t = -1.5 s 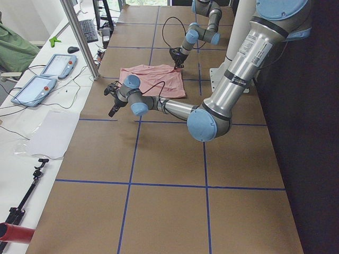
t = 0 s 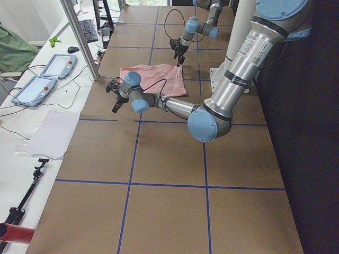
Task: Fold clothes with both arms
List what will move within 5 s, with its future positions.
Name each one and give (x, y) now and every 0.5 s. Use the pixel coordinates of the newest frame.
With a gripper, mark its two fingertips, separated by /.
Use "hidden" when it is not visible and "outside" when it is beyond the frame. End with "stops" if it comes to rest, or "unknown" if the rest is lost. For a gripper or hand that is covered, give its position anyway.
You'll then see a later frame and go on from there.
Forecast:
robot's left gripper: (115, 112)/(122, 102) (145, 100)/(148, 88) (177, 96)/(176, 85) (186, 94)/(184, 88) (187, 95)/(184, 90) (186, 95)/(184, 90) (185, 93)/(184, 91) (184, 91)/(184, 90) (184, 89)/(183, 89) stops
robot's right gripper: (178, 66)/(175, 60) (175, 62)/(174, 57) (173, 59)/(172, 55) (172, 59)/(172, 55) (172, 59)/(172, 55) (171, 59)/(171, 54) (171, 59)/(171, 54) (171, 59)/(172, 55) (174, 65)/(178, 61) (176, 70)/(180, 66) (175, 71)/(179, 67)

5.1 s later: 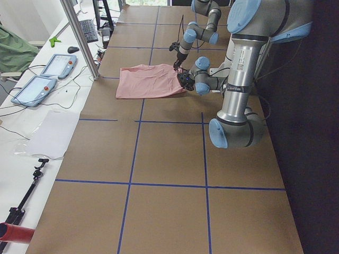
pink cloth: (150, 81) (150, 81) (150, 81) (150, 81) (151, 81) (151, 81) (152, 80) (160, 79) (167, 77) (165, 80) (164, 80)
robot's left gripper: (184, 88)/(184, 88) (184, 88)/(184, 87) (184, 88)/(184, 87) (184, 88)/(184, 87) (184, 88)/(184, 87) (184, 87)/(184, 87) (185, 81)/(185, 81) (195, 65)/(195, 65) (189, 66)/(189, 66) (169, 74)/(169, 74) (156, 85)/(156, 85)
robot's right gripper: (175, 71)/(179, 67) (175, 71)/(179, 67) (175, 71)/(178, 68) (175, 72)/(178, 69) (176, 71)/(177, 70) (176, 71)/(177, 70) (177, 67)/(177, 66) (185, 50)/(186, 50) (183, 52)/(183, 52) (167, 60)/(168, 59) (157, 67)/(157, 66)

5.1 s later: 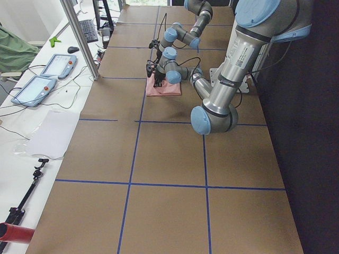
robot's left gripper: (155, 87)/(155, 86) (153, 90)/(153, 85) (152, 92)/(153, 81) (152, 91)/(154, 80) (152, 90)/(154, 80) (153, 92)/(155, 82) (154, 90)/(154, 80) (156, 86)/(154, 80) (154, 84)/(154, 83) (150, 86)/(150, 86) (148, 88)/(148, 88)
robot's right gripper: (156, 67)/(156, 67) (154, 69)/(156, 65) (159, 71)/(161, 64) (162, 75)/(163, 67) (144, 66)/(146, 58) (136, 59)/(138, 51) stops

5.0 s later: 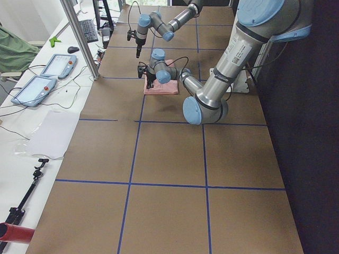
robot's left gripper: (148, 88)/(148, 88) (141, 94)/(143, 87) (135, 109)/(143, 99) (134, 144)/(144, 131) (138, 173)/(145, 157) (146, 181)/(151, 163) (151, 182)/(155, 164) stops
robot's right gripper: (138, 58)/(140, 51) (140, 45)/(140, 38) (145, 23)/(143, 18) (155, 12)/(154, 7) (166, 11)/(165, 7) (169, 6)/(169, 2) stops

